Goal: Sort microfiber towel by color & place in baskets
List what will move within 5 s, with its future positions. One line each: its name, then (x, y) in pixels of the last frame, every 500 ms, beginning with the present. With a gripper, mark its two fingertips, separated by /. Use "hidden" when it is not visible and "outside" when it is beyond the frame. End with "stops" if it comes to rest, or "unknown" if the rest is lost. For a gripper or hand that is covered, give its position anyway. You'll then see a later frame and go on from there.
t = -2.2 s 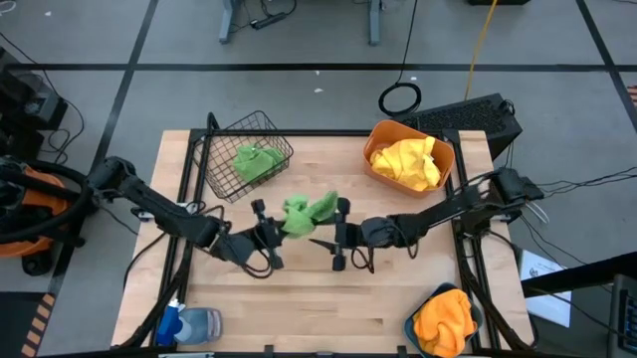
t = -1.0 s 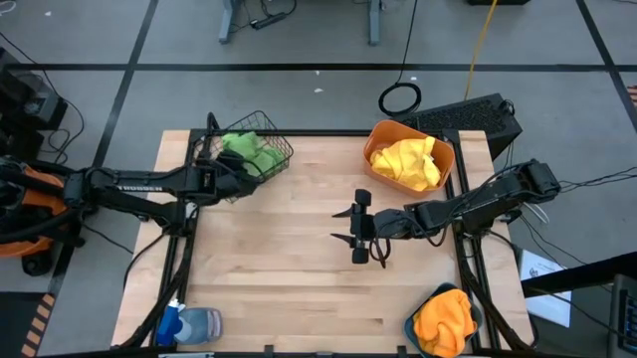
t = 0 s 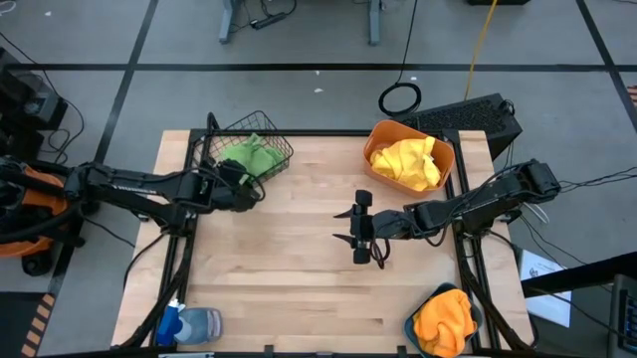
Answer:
robot's left gripper: (239, 165)/(251, 175) (250, 166)/(261, 178) (279, 181)/(284, 195) (290, 197)/(290, 198) (291, 191)/(291, 191) (278, 184)/(278, 185) (265, 186)/(265, 187) (260, 189)/(260, 190) (257, 190)/(257, 190) stops
robot's right gripper: (333, 233)/(334, 218) (334, 228)/(336, 212) (340, 213)/(342, 199) (348, 203)/(348, 202) (349, 195)/(349, 195) (354, 190)/(354, 190) (374, 192)/(374, 192) (383, 195)/(383, 195) (385, 201)/(385, 200) (389, 203)/(389, 203) (396, 201)/(396, 201)

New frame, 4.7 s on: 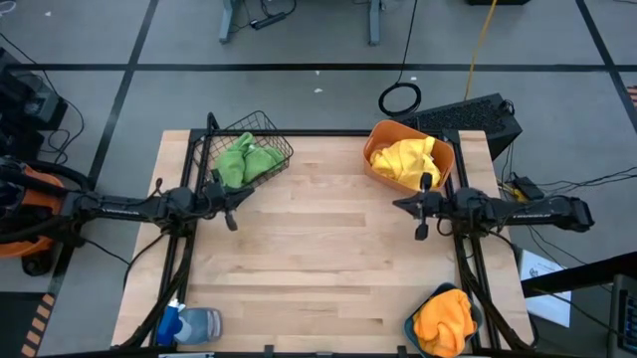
robot's left gripper: (254, 191)/(254, 191) (253, 196)/(253, 196) (250, 198)/(250, 198) (250, 206)/(250, 206) (248, 219)/(248, 219) (251, 217)/(251, 217) (251, 216)/(251, 216) (252, 216)/(252, 216) (252, 216)/(252, 216) (249, 214)/(249, 214) (249, 211)/(249, 211)
robot's right gripper: (392, 203)/(392, 203) (399, 199)/(399, 199) (399, 200)/(399, 200) (399, 205)/(399, 204) (399, 205)/(399, 204) (399, 205)/(399, 204) (398, 208)/(398, 208) (399, 213)/(399, 213) stops

